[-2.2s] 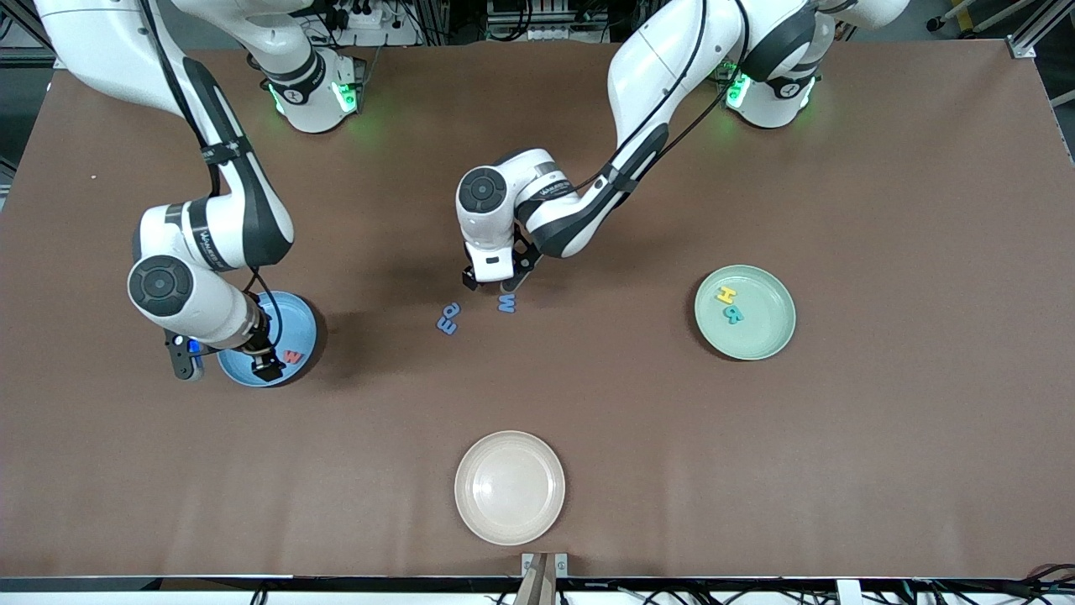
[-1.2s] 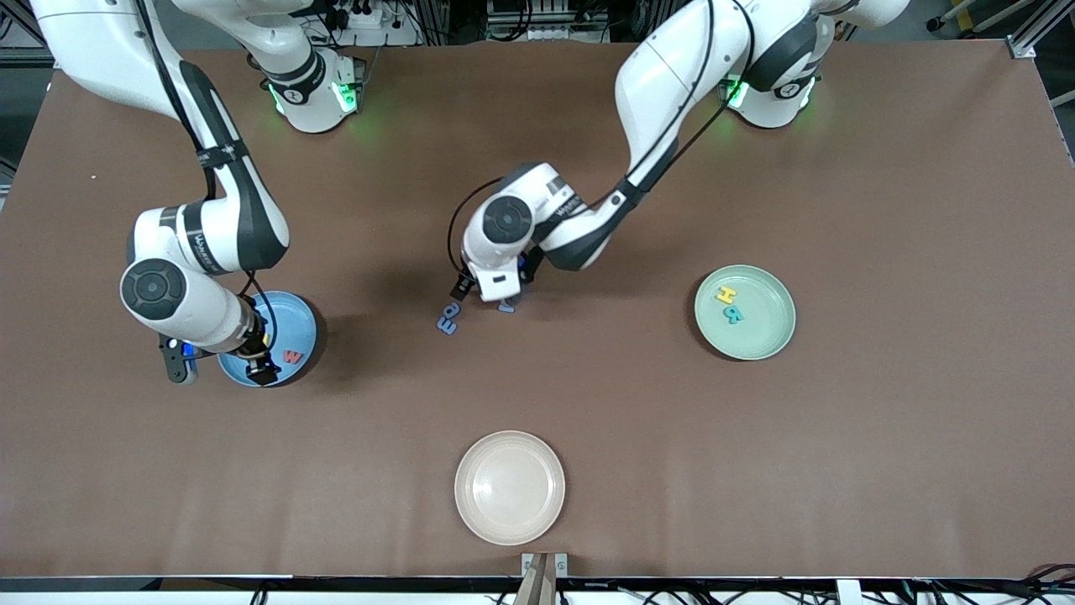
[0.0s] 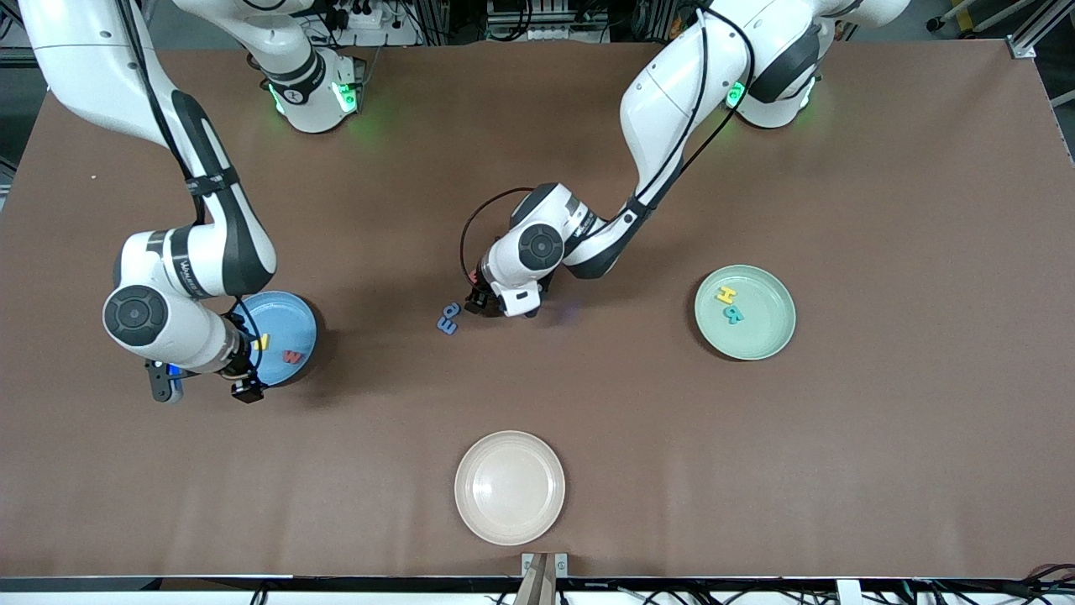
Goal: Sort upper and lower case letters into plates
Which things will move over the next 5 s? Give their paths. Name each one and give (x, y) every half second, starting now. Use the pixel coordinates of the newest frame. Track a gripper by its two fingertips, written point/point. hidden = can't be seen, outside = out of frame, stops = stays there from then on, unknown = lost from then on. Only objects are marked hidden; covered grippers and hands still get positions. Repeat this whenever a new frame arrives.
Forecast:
robot's left gripper: (469, 300)/(485, 264) (466, 294)/(483, 257) (465, 286)/(477, 260) (466, 287)/(477, 261) (468, 288)/(479, 262) (469, 283)/(475, 269) (470, 284)/(476, 271) (494, 282)/(501, 268) (539, 280)/(549, 266) (653, 287)/(667, 278) (703, 280)/(718, 275)
robot's right gripper: (251, 342)/(262, 387) (250, 343)/(261, 388) (251, 343)/(262, 388) (253, 343)/(264, 387) (253, 343)/(264, 388) (253, 343)/(265, 388) (258, 346)/(270, 390) (293, 345)/(307, 389) (393, 333)/(416, 371) (417, 320)/(444, 351) (436, 313)/(464, 340)

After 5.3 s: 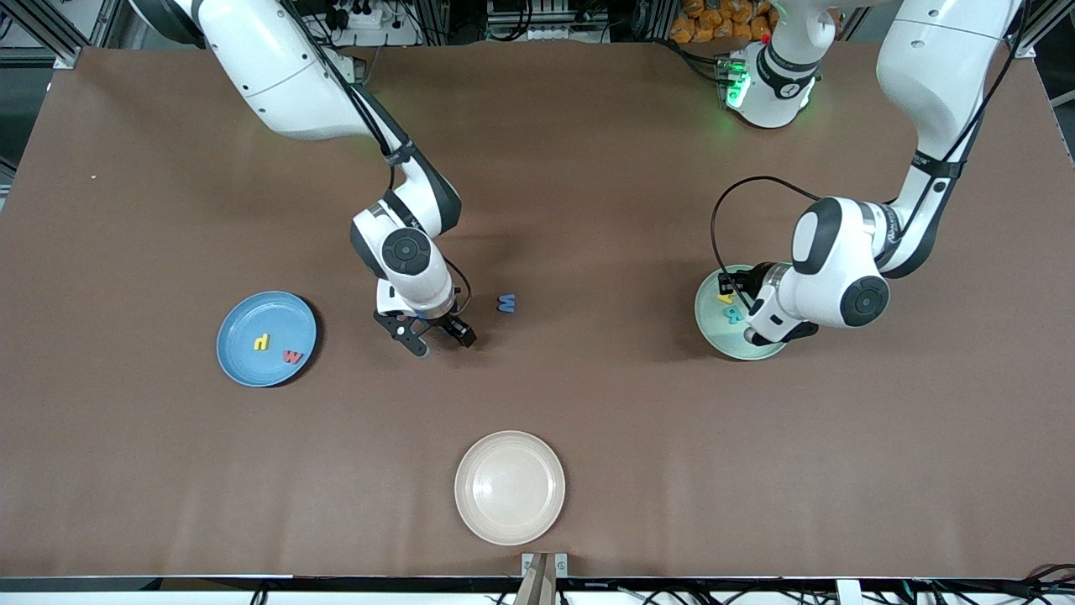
robot's left gripper: (722, 279)/(737, 276) (736, 278)/(751, 277) (730, 279)/(760, 276) (684, 280)/(721, 269) (606, 281)/(638, 259) (554, 303)/(572, 269) (533, 325)/(539, 285) (526, 335)/(523, 294) (513, 329)/(510, 289) (506, 331)/(503, 292) (499, 328)/(496, 295)
robot's right gripper: (433, 314)/(464, 340) (431, 317)/(462, 342) (439, 324)/(456, 339) (437, 328)/(451, 339) (345, 352)/(357, 366) (266, 339)/(278, 354) (254, 319)/(277, 346) (277, 316)/(307, 349) (264, 324)/(291, 360) (255, 337)/(281, 374) (252, 337)/(277, 374)

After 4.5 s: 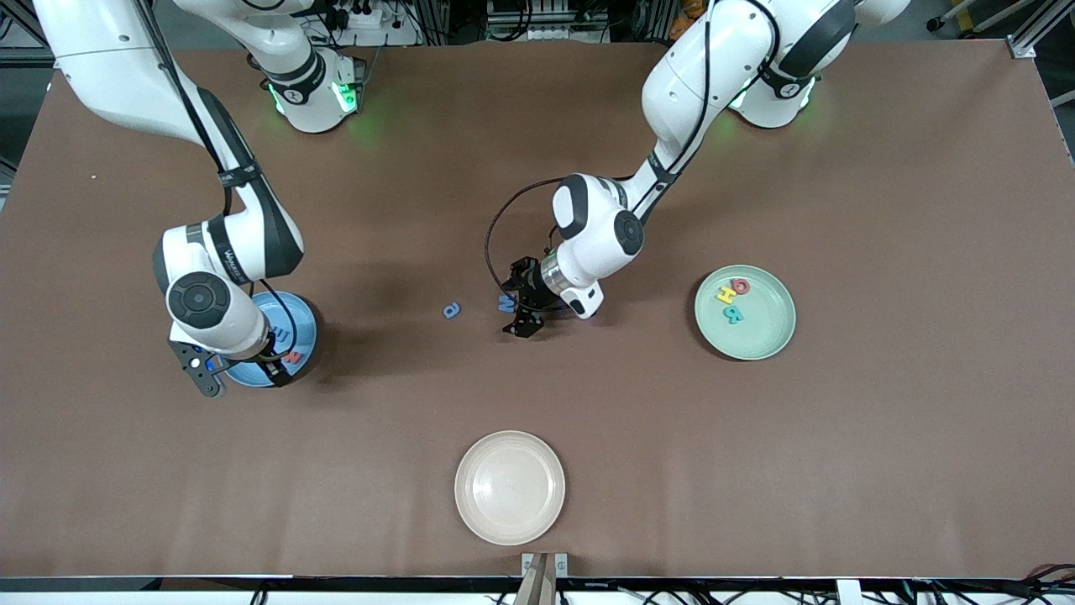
blue uppercase letter M: (506, 304) (506, 304) (506, 304) (506, 304) (506, 304) (506, 303) (507, 302) (517, 298) (572, 287) (677, 277) (726, 274)
robot's left gripper: (507, 331)/(503, 291) (499, 328)/(496, 294) (495, 323)/(493, 302) (495, 325)/(494, 302) (503, 323)/(502, 298) (506, 319)/(506, 296) (504, 315)/(505, 297) (507, 314)/(509, 296) (555, 294)/(561, 275) (676, 281)/(689, 266) (746, 284)/(762, 275)
robot's right gripper: (255, 337)/(281, 374) (252, 337)/(277, 374) (251, 339)/(276, 376) (250, 340)/(276, 377) (250, 340)/(276, 377) (250, 341)/(275, 378) (250, 341)/(275, 378) (268, 343)/(292, 381) (329, 333)/(352, 371) (420, 303)/(444, 339) (435, 292)/(461, 323)

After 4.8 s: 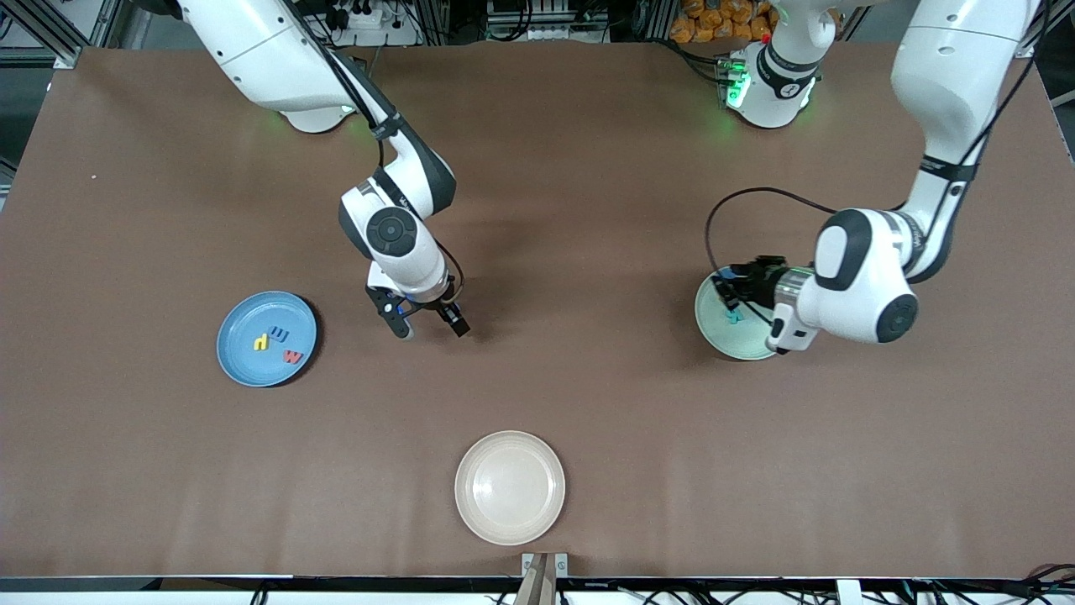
blue uppercase letter M: (726, 274) hidden (764, 324) stops
robot's left gripper: (715, 281)/(731, 270) (766, 287)/(783, 280) (762, 295)/(784, 288) (750, 299)/(791, 285) (799, 283)/(849, 276) (852, 234)/(916, 234) (856, 185)/(930, 188) (855, 186)/(929, 186) (860, 184)/(935, 184) (873, 187)/(948, 185) (944, 192)/(1021, 190)
robot's right gripper: (436, 295)/(460, 327) (437, 294)/(462, 324) (444, 305)/(459, 322) (437, 315)/(444, 325) (319, 326)/(325, 337) (249, 323)/(259, 339) (195, 311)/(233, 342) (143, 288)/(195, 303) (57, 275)/(125, 276) outside/(51, 229) outside/(76, 203)

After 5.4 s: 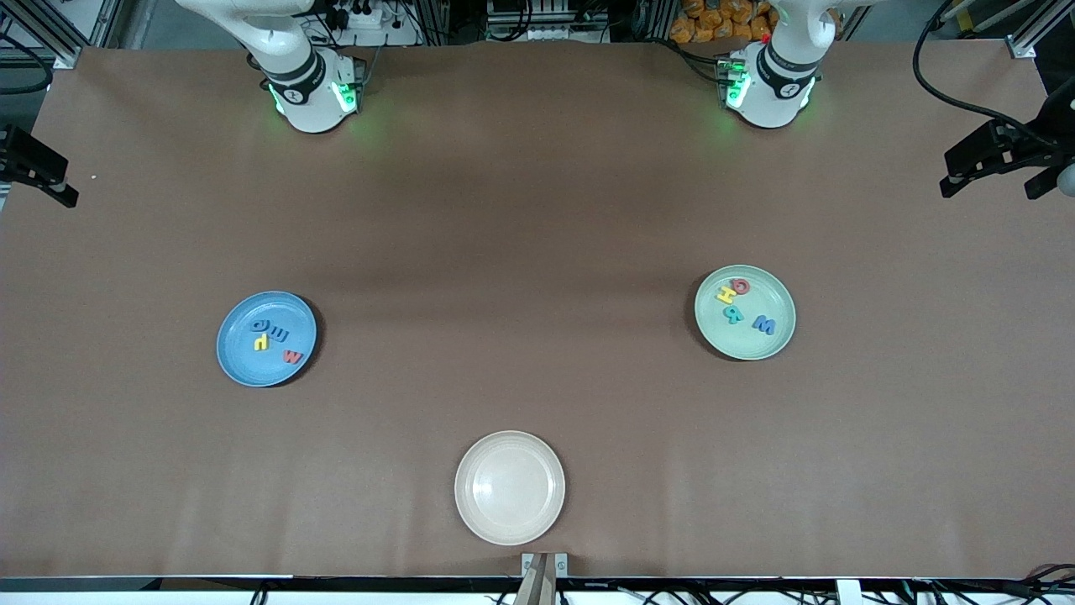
robot's left gripper: (944, 193)/(1023, 193) (906, 196)/(988, 205) (913, 197)/(995, 206) (916, 198)/(999, 206) (916, 198)/(999, 207) (917, 198)/(999, 207) (916, 199)/(999, 207) (906, 202)/(984, 204) (912, 205)/(989, 202) (912, 218)/(986, 214) (902, 252)/(968, 246)
robot's right gripper: outside/(73, 201) outside/(69, 205) outside/(71, 218) outside/(71, 219) outside/(71, 219) outside/(72, 223) outside/(71, 226) (1, 237)/(78, 233) stops

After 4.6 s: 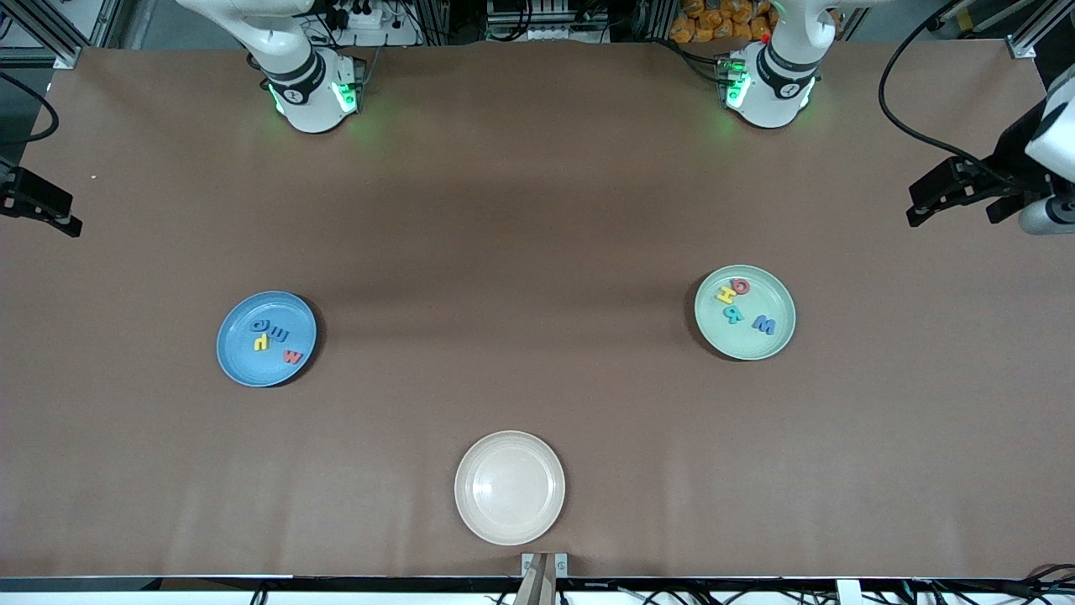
blue uppercase letter M: (764, 324) (764, 324) (764, 324) (764, 324) (764, 324) (764, 324) (758, 324) (726, 326) (680, 326) (643, 317) (612, 302)
red round letter: (739, 286) (739, 286) (739, 286) (739, 286) (739, 286) (739, 286) (735, 286) (707, 286) (658, 283) (628, 279) (612, 275)
green plate: (744, 313) (744, 313) (744, 313) (744, 313) (744, 313) (744, 313) (738, 313) (704, 313) (659, 310) (632, 306) (616, 301)
yellow uppercase letter H: (726, 294) (726, 294) (726, 294) (726, 294) (726, 294) (726, 294) (721, 293) (689, 292) (637, 290) (607, 285) (593, 278)
teal letter: (732, 314) (732, 314) (732, 314) (732, 314) (732, 314) (732, 314) (726, 314) (694, 313) (634, 310) (599, 305) (580, 297)
robot's left gripper: (912, 221)/(985, 217) (899, 262)/(963, 255) (856, 294)/(912, 287) (784, 325)/(830, 322) (771, 312)/(810, 308) (767, 303)/(804, 298) (769, 301)/(779, 300) (746, 301)/(750, 301) (702, 302)/(705, 302) (669, 296)/(672, 297) (656, 291)/(660, 292)
robot's right gripper: (0, 236)/(77, 231) outside/(76, 231) outside/(75, 231) (3, 236)/(79, 232) outside/(74, 231) (3, 234)/(75, 231) (14, 234)/(85, 231) (29, 258)/(92, 258) (47, 298)/(104, 300) (61, 320)/(112, 323) (76, 330)/(123, 334)

